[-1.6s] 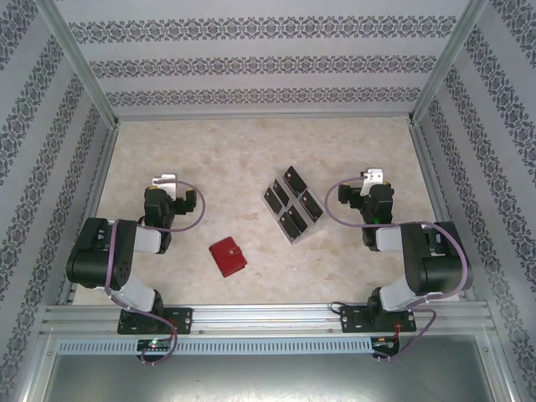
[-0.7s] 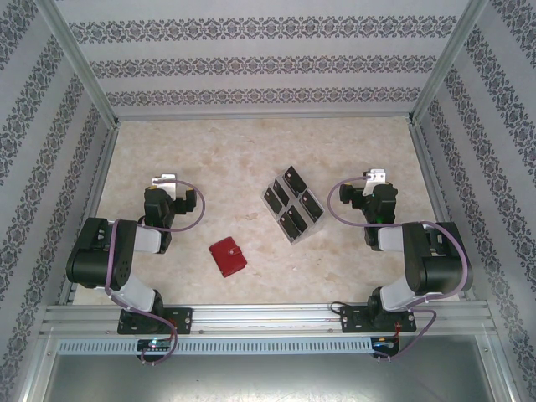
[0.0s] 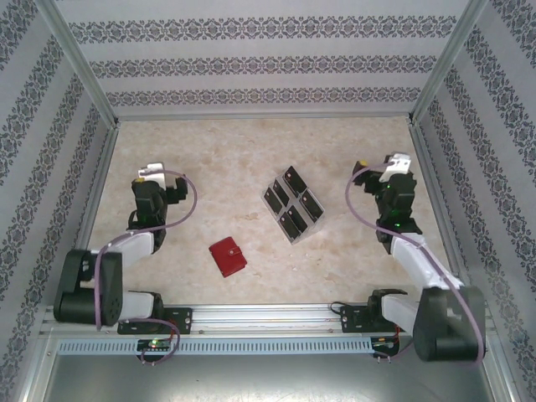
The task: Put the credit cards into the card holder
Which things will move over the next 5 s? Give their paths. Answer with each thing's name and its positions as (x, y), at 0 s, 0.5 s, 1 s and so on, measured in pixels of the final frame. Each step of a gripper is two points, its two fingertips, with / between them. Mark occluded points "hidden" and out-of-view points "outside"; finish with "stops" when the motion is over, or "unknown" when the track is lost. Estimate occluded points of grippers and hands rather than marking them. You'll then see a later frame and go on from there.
red card holder: (228, 256) (228, 256) (228, 256) (229, 255) (234, 249) (239, 243) (242, 239) (243, 238) stops
robot's left gripper: (147, 178)/(177, 175) (149, 187)/(175, 173) (165, 214)/(188, 197) (166, 215)/(189, 198) (167, 215)/(191, 198) (173, 216)/(197, 200) (192, 227)/(216, 214) (202, 233)/(226, 220) (186, 230)/(210, 213) stops
robot's right gripper: (363, 162)/(393, 168) (295, 182)/(319, 180) (235, 247)/(254, 238) (230, 257)/(246, 249) (230, 255)/(243, 250) (239, 245)/(250, 241) (243, 238)/(254, 235) (245, 235)/(261, 232) (240, 230)/(253, 226) (242, 236)/(254, 232) (250, 235)/(253, 234)

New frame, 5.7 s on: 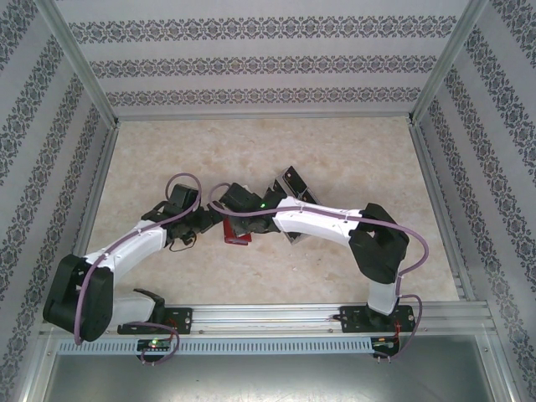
red card holder: (237, 226) (237, 226) (237, 227) (238, 227) (235, 218) (235, 210) (235, 209) (236, 207) (236, 209) (244, 220) (248, 225)
robot's left gripper: (199, 231)/(222, 215) (210, 232)/(228, 217) (223, 221)/(228, 216) (228, 220)/(230, 218) (225, 207)/(226, 207) (227, 198)/(228, 198) (228, 196)/(228, 196) (228, 194)/(229, 194) (228, 194)/(230, 193) (207, 207)/(221, 200) (204, 216)/(219, 209)
robot's right gripper: (241, 222)/(242, 222) (240, 222)/(241, 222) (240, 223)/(241, 223) (241, 223)/(242, 223) (257, 213)/(257, 213) (245, 207)/(259, 207) (243, 208)/(255, 209) (253, 209)/(259, 210) (251, 207)/(251, 207) (253, 211)/(254, 211) (253, 214)/(254, 214)

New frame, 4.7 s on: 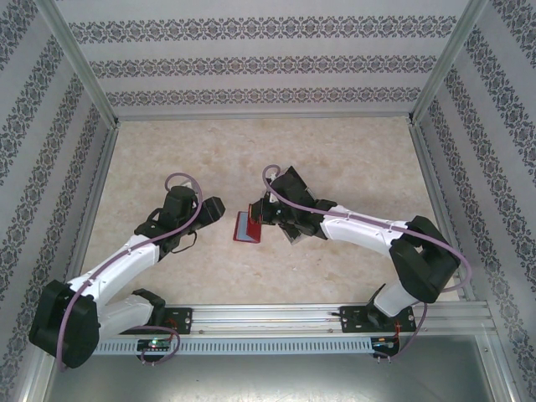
red card holder: (248, 225) (247, 226) (247, 226) (246, 226) (246, 226) (246, 225) (244, 225) (241, 221) (234, 207) (227, 192) (222, 186)
robot's left gripper: (205, 212)/(220, 205) (203, 217)/(219, 210) (194, 211)/(209, 201) (188, 208)/(203, 197) (188, 207)/(202, 196) (189, 208)/(204, 196) (189, 212)/(205, 200) (197, 226)/(213, 214) (205, 211)/(214, 195) (218, 195)/(218, 180) (219, 184)/(218, 180)
robot's right gripper: (251, 213)/(252, 213) (247, 216)/(254, 217) (233, 224)/(254, 223) (234, 229)/(254, 227) (237, 230)/(253, 228) (239, 228)/(241, 228) (239, 225)/(239, 225) (242, 214)/(242, 214) (236, 192)/(236, 192) (231, 180)/(231, 180) (229, 182)/(229, 182)

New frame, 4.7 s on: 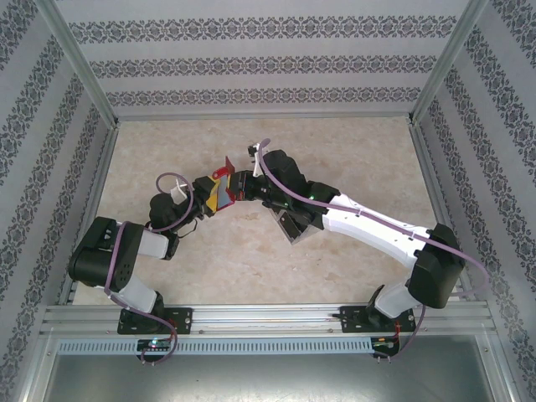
red card holder: (224, 186) (221, 186) (220, 195) (226, 228) (224, 231) (225, 232) (228, 235) (230, 237) (232, 236) stops
robot's left gripper: (220, 194)/(218, 180) (216, 179)/(216, 179) (206, 180)/(206, 180) (216, 212)/(216, 212) (210, 212)/(211, 212) (215, 217)/(216, 216) (221, 218)/(230, 216) (221, 222)/(236, 220) stops
robot's right gripper: (229, 180)/(230, 181) (233, 186)/(234, 186) (232, 202)/(248, 204) (240, 220)/(254, 222) (246, 228)/(255, 228) (247, 230)/(247, 230) (247, 231)/(248, 231) (246, 228)/(247, 228) (245, 223)/(246, 223) stops

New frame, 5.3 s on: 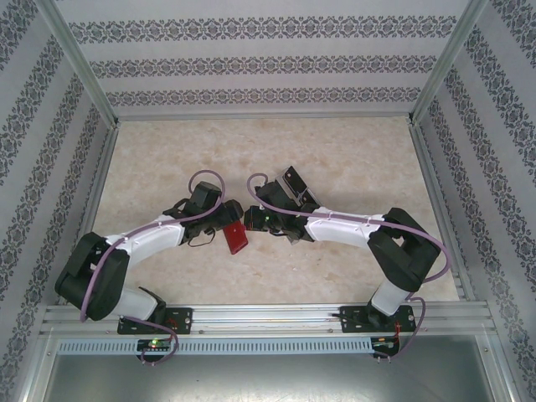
red card holder: (234, 235) (235, 235) (236, 235) (236, 236) (236, 237) (237, 236) (235, 240) (242, 245) (244, 243) (245, 225) (229, 234)
robot's left gripper: (222, 221)/(239, 212) (225, 222)/(239, 215) (223, 220)/(237, 213) (226, 222)/(241, 215) (225, 223)/(238, 217) (227, 223)/(243, 216) (228, 225)/(237, 221) (216, 239)/(225, 236) (212, 253)/(221, 248) (210, 258)/(222, 252) (203, 235)/(219, 225)
robot's right gripper: (246, 220)/(246, 220) (246, 220)/(246, 220) (246, 220)/(247, 220) (247, 221)/(248, 221) (248, 220)/(248, 221) (250, 220)/(250, 220) (250, 221)/(251, 221) (254, 224)/(254, 224) (257, 220)/(258, 220) (251, 207)/(251, 207) (238, 211)/(238, 211)

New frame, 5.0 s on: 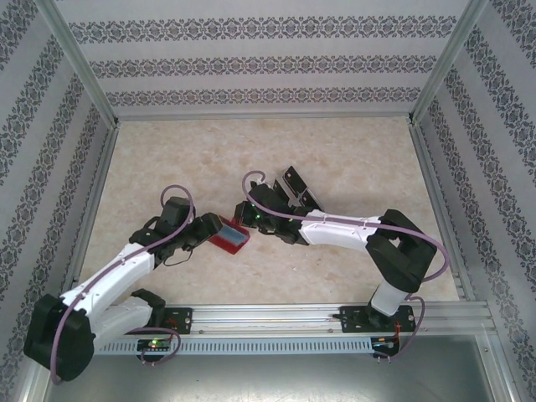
robot's left gripper: (203, 235)/(218, 225) (203, 240)/(219, 229) (203, 244)/(219, 234) (204, 233)/(214, 227) (210, 232)/(220, 226) (215, 224)/(223, 218) (216, 222)/(223, 216) (203, 223)/(212, 215) (183, 220)/(194, 209) stops
robot's right gripper: (238, 211)/(238, 211) (260, 218)/(261, 219) (269, 229)/(269, 229) (269, 229)/(269, 229) (269, 228)/(269, 229) (263, 226)/(273, 229) (260, 209)/(273, 213) (222, 209)/(234, 211) (213, 227)/(229, 226) (217, 233)/(232, 231) (216, 235)/(231, 232)

